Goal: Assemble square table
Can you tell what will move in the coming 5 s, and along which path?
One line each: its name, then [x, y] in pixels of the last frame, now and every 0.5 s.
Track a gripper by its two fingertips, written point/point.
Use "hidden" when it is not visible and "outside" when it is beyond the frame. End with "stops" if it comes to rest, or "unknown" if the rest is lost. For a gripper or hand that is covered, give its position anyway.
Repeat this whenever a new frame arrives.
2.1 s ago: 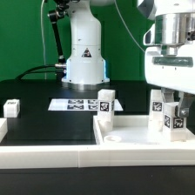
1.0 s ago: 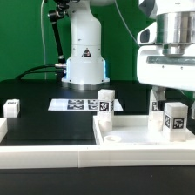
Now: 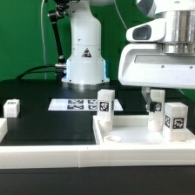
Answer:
white tagged table leg: [175, 123] [175, 123] [172, 123] [171, 123] [169, 123] [169, 123] [170, 123] [172, 123] stops
gripper: [156, 112]/[193, 115] [154, 113]/[191, 114] [159, 113]/[186, 114] [164, 113]/[181, 114] [162, 113]/[178, 114] [162, 112]/[175, 114] [167, 111]/[174, 114] [169, 111]/[174, 115] [161, 111]/[180, 117] [156, 111]/[187, 116] [158, 111]/outside

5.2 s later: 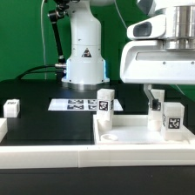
white tagged table leg: [173, 123] [173, 123] [173, 123] [170, 123] [164, 122] [158, 122] stops
white square tabletop: [137, 133] [137, 133] [137, 133] [135, 133] [131, 132] [127, 131] stops
gripper: [159, 109]/outside [157, 110]/[193, 111] [162, 110]/[186, 111] [161, 110]/[178, 111] [151, 109]/[167, 111] [134, 100]/[169, 104] [127, 93]/[163, 96] [107, 89]/[142, 91] [83, 87]/[117, 89] [31, 89]/[63, 92] outside/[30, 92]

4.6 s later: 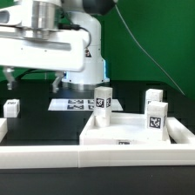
gripper: [18, 90]/[51, 92] outside/[25, 92] outside/[10, 92] outside/[17, 93] outside/[18, 95] outside/[20, 96] outside/[21, 97] outside/[24, 99] outside/[27, 103] outside/[27, 106] outside/[27, 107]

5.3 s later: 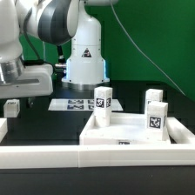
white tagged table leg: [12, 108] [12, 108] [12, 108] [12, 108] [12, 108] [14, 108] [22, 100] [33, 92] [36, 95] [44, 97] [53, 99]
gripper: outside/[24, 107] outside/[24, 108] outside/[23, 110] outside/[26, 111] [1, 113]/[24, 113] [6, 113]/[18, 113] [13, 106]/[25, 106] [26, 94]/[39, 95] [28, 94]/[41, 96] [29, 89]/[44, 90] [39, 90]/[54, 92]

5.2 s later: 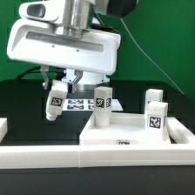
white tagged table leg: [57, 100] [63, 102] [77, 102] [91, 101] [98, 98] [99, 96] [97, 96] [95, 96] [94, 96] [95, 99] [95, 103]
gripper: [48, 90]/[63, 92] [49, 91]/[64, 93] [75, 89]/[90, 91] [80, 89]/[96, 91] [90, 81]/[107, 83] [93, 82]/[110, 83] [89, 80]/[106, 80] [87, 79]/[104, 79] [86, 80]/[103, 80] [88, 85]/[105, 86] [88, 87]/[105, 88]

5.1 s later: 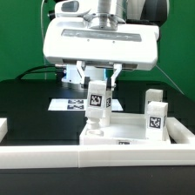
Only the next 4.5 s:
white tagged table leg: [96, 104] [97, 107] [98, 110] [99, 113] [100, 115] [101, 115] stops
white tagged table leg: [103, 105] [103, 105] [104, 105] [103, 105] [100, 105] stops
white tagged table leg: [153, 108] [153, 108] [154, 108] [153, 107] [149, 106] stops
gripper: [89, 87]/[105, 89] [89, 90]/[105, 91] [92, 94]/[108, 95] [92, 98]/[108, 99] [93, 100]/[109, 101] [90, 99]/[114, 102] [84, 99]/[120, 103] [82, 95]/[119, 99] [87, 97]/[122, 99] [83, 102]/[119, 102]

